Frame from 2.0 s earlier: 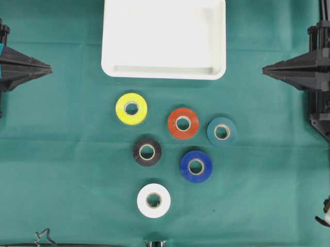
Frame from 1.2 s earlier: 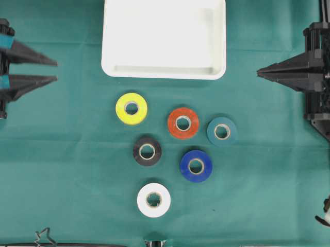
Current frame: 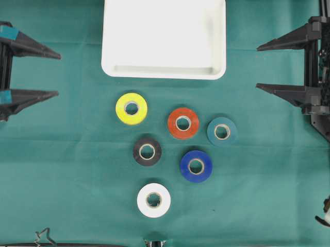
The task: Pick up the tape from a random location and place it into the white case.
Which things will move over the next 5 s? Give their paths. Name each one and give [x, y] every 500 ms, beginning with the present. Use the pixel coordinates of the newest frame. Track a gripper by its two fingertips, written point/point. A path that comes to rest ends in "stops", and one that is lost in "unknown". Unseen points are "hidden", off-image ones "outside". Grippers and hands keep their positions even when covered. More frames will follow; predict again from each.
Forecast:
robot's left gripper: [62, 55]/[58, 102] [60, 85]/[46, 132] [64, 88]/[50, 135] [96, 107]/[81, 155] [152, 135]/[136, 184] [193, 150]/[176, 201] [203, 153]/[186, 204] [215, 155]/[200, 201] [212, 162]/[196, 206] stops
robot's right gripper: [260, 90]/[260, 45] [260, 91]/[259, 45] [260, 91]/[259, 45] [259, 91]/[259, 46] [258, 92]/[257, 46] [257, 92]/[256, 46] [257, 92]/[256, 47] [257, 92]/[256, 47] [256, 92]/[255, 47] [253, 93]/[252, 48] [253, 93]/[252, 48]

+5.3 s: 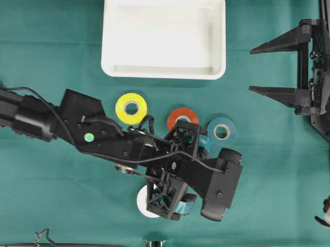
blue tape roll: hidden [196, 166] [196, 166] [196, 166] [195, 167] [195, 167] [196, 166] [199, 164] [203, 163] [205, 155] [204, 136]
robot's left gripper: [209, 161]/[193, 203] [204, 162]/[191, 201] [200, 163]/[187, 198] [200, 164]/[186, 196] [198, 168]/[188, 191] [194, 175]/[191, 183] [194, 174]/[190, 182] [201, 178]/[197, 188] [203, 179]/[198, 190] stops

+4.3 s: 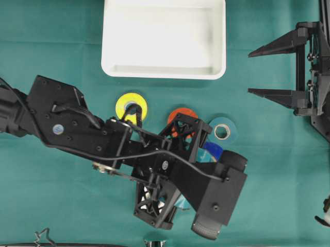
blue tape roll: [205, 163] [204, 144] [203, 126] [202, 107] [188, 64] [174, 20] [168, 3] [168, 3] [168, 3] [166, 10] [165, 28]
robot's left gripper: [204, 179]/[199, 191] [204, 178]/[199, 190] [203, 178]/[198, 190] [202, 122]/[198, 134] [185, 48]/[185, 59] [174, 7]/[175, 17] [173, 8]/[174, 18] [173, 8]/[174, 18] [173, 8]/[174, 18] [169, 16]/[171, 26] [171, 33]/[173, 42]

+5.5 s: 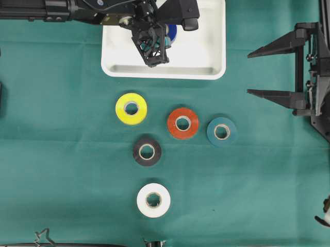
robot's left gripper: [166, 37]/[168, 45] [164, 25]/[169, 57] [160, 8]/[166, 45] outside/[160, 37] [167, 37]/[165, 81] [157, 45]/[155, 89] [108, 33]/[107, 81] [66, 37]/[65, 84] [60, 50]/[60, 93] stops
robot's right gripper: [251, 95]/[250, 52] [250, 96]/[250, 52] [250, 96]/[250, 53] [250, 95]/[250, 52] [250, 95]/[250, 51] [251, 95]/[251, 51] [254, 94]/[254, 50] [254, 94]/[254, 50] [253, 94]/[253, 51] [254, 99]/[253, 56] [265, 144]/[253, 101]

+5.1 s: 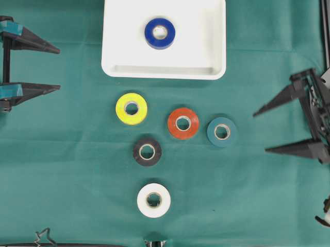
robot's right gripper: [271, 155]/[255, 113] [270, 163]/[253, 122] [235, 177]/[218, 134] [177, 199]/[161, 156] [146, 210]/[131, 167] [153, 207]/[142, 166] [157, 207]/[146, 167] [158, 207]/[146, 166] [157, 206]/[146, 166] [156, 204]/[146, 168] [153, 207]/[143, 173]

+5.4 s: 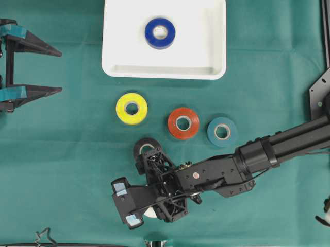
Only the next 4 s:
white tape roll: [154, 200] [153, 197] [153, 196] [156, 195] [165, 196] [173, 194] stops
robot's right gripper: [152, 206]/[142, 174] [149, 195]/[144, 181] [148, 193]/[145, 182] [150, 193]/[146, 180] [157, 192]/[153, 176] [166, 188]/[161, 171] stops

